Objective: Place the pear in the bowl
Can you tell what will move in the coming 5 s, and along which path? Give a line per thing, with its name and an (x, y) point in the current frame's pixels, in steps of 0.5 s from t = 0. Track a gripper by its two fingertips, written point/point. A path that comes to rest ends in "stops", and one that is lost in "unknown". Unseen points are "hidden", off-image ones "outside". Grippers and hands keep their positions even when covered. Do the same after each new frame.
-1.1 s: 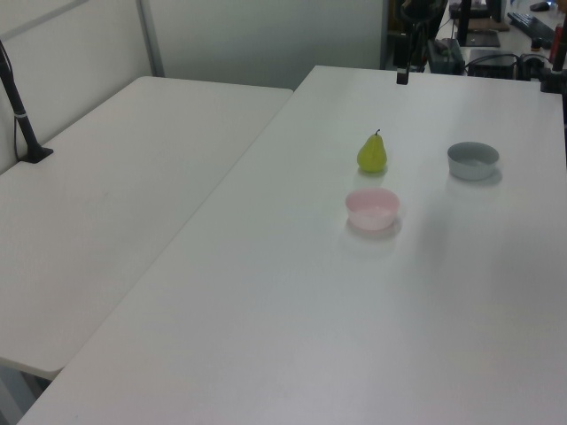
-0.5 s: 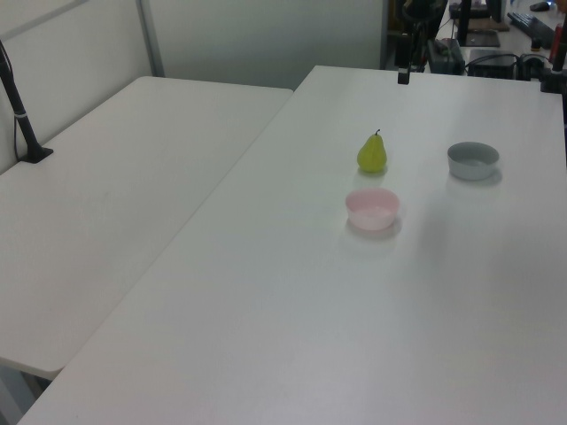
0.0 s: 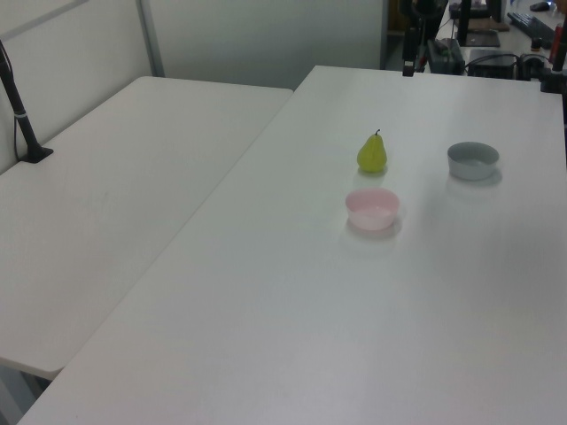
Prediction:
green pear: (372, 154) (372, 154) (372, 154) (372, 154) (371, 155) (378, 131) (390, 91) (376, 123) (374, 163) (367, 188) (367, 198)
gripper: (413, 59)/(408, 76) (402, 78)/(395, 95) (382, 123)/(375, 142) (376, 143)/(371, 161) (375, 148)/(370, 163) (374, 131)/(370, 146) (395, 83)/(390, 96) (380, 113)/(376, 128) (378, 153)/(376, 170) (369, 179)/(367, 196) (368, 189)/(367, 207)

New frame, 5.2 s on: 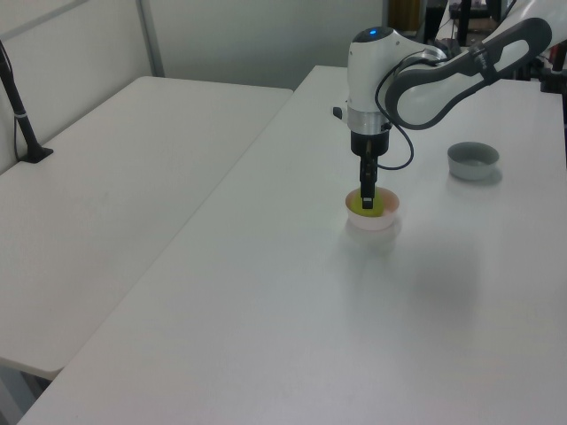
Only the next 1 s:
gripper: (368, 189)/(367, 208) (367, 179)/(365, 202) (393, 106)/(385, 125)

